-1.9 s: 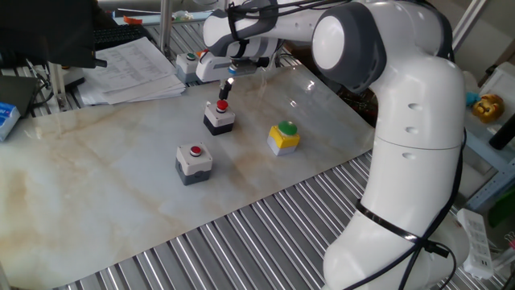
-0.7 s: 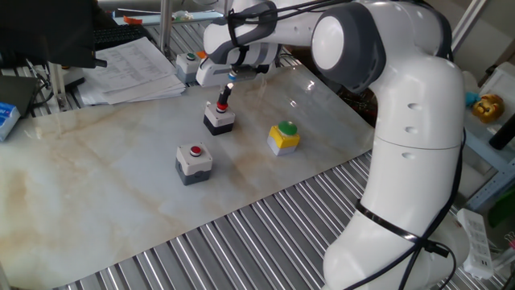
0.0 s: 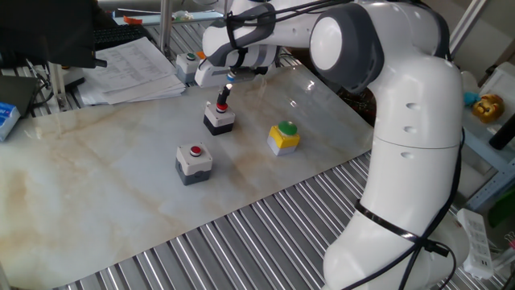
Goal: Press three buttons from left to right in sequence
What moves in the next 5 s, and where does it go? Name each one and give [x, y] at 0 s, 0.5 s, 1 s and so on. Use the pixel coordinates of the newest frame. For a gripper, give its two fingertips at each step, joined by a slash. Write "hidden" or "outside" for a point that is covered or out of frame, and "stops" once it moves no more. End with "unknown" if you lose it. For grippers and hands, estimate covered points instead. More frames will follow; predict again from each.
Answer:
gripper: [221, 103]/[221, 103] [224, 98]/[224, 98] [225, 93]/[225, 93] [224, 98]/[224, 98] [220, 102]/[220, 102] [217, 105]/[217, 105] [218, 110]/[218, 110] stops

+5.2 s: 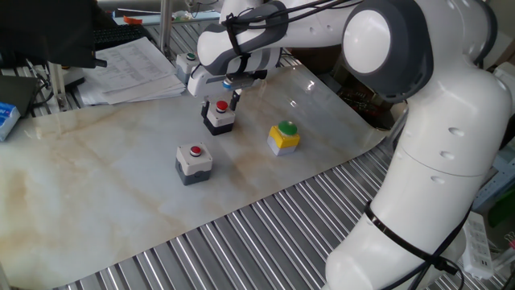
gripper: [218, 113]/[218, 113] [229, 112]/[204, 119] [228, 115]/[203, 123] [228, 118]/[204, 126] [228, 121]/[204, 129] [227, 124]/[202, 133] [227, 126]/[201, 135] [226, 127]/[201, 136] [224, 129]/[198, 139] stops

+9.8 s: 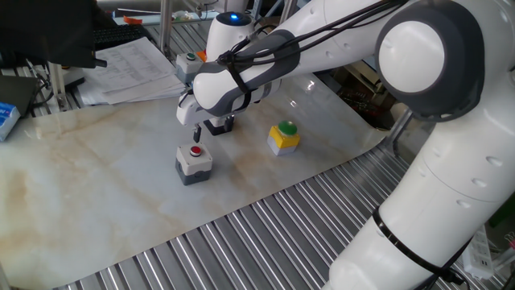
gripper: [224, 130]/[198, 140] [224, 130]/[198, 140] [224, 130]/[198, 140] [224, 130]/[198, 140] [224, 131]/[198, 141] [222, 140]/[194, 148] stops

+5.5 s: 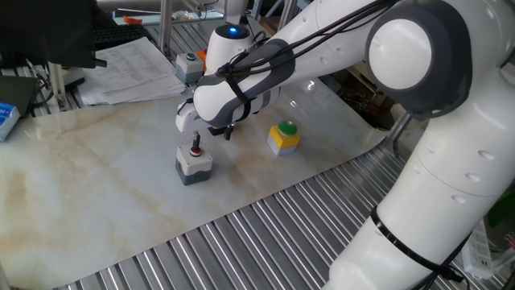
gripper: [224, 138]/[197, 147] [224, 139]/[197, 147] [224, 139]/[198, 148] [224, 140]/[197, 148] [223, 141]/[196, 149] [223, 141]/[196, 149] [226, 135]/[199, 143] [230, 124]/[202, 131] [232, 106]/[204, 112] [234, 98]/[207, 104] [235, 95]/[209, 101]

